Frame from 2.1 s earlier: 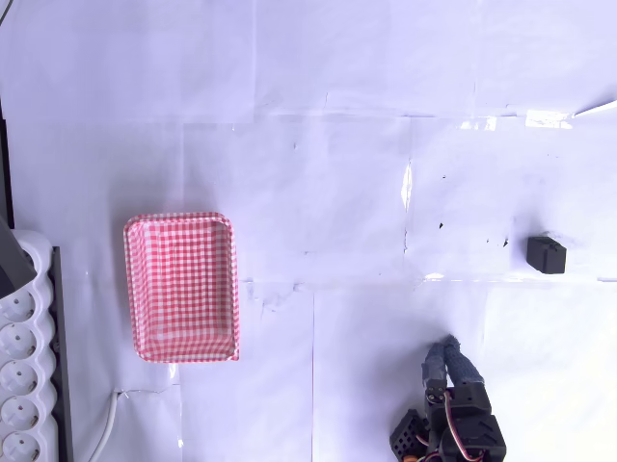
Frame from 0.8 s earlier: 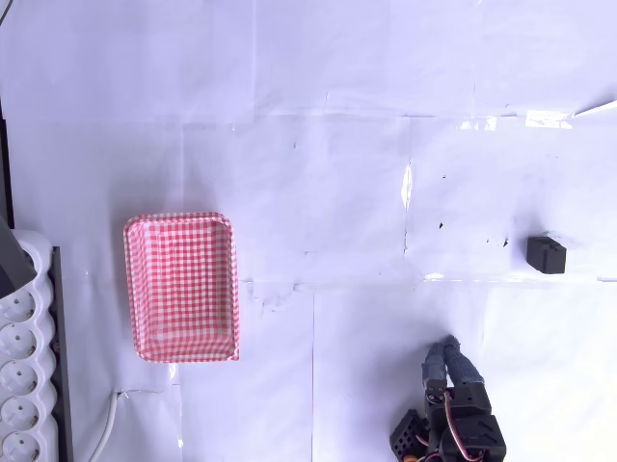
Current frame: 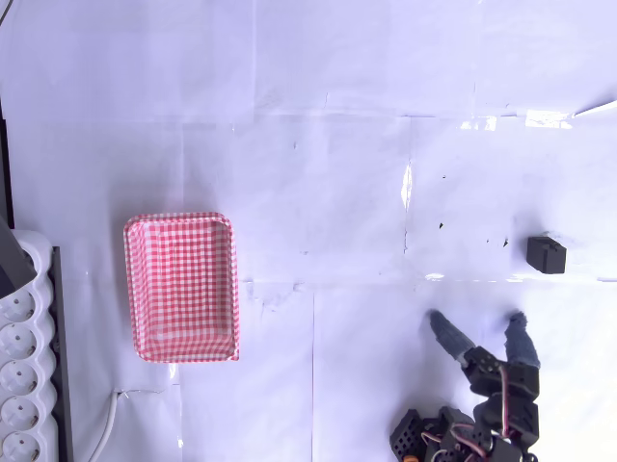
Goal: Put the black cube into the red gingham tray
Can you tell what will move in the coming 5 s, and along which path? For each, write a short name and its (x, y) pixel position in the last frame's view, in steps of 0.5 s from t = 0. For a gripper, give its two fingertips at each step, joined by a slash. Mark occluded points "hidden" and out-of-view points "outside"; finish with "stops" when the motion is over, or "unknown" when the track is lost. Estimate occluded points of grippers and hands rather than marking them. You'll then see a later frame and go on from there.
black cube: (547, 255) (547, 255) (547, 255) (547, 255) (547, 255) (547, 255) (547, 255) (537, 258) (521, 262) (505, 266) (381, 308)
robot gripper: (433, 312)/(519, 314) (444, 288)/(533, 295) (472, 267)/(563, 283) (486, 247)/(576, 266) (489, 234)/(580, 250) (491, 226)/(581, 240) (504, 221)/(581, 238) (501, 225)/(566, 240) (486, 235)/(541, 244) (472, 245)/(517, 249) (350, 293)/(394, 283)

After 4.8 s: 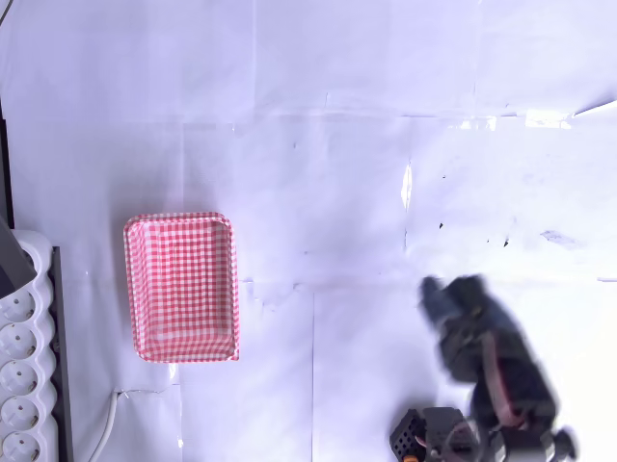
black cube: (463, 297) (259, 323) (172, 312) (180, 300) (185, 293) stops
robot gripper: (428, 279)/(475, 277) (233, 315)/(273, 292) (156, 313)/(182, 278) (148, 315)/(181, 268) (134, 322)/(175, 263) (232, 332)/(263, 294) (389, 319)/(408, 305) (448, 316)/(463, 310) (440, 346)/(451, 339) stops

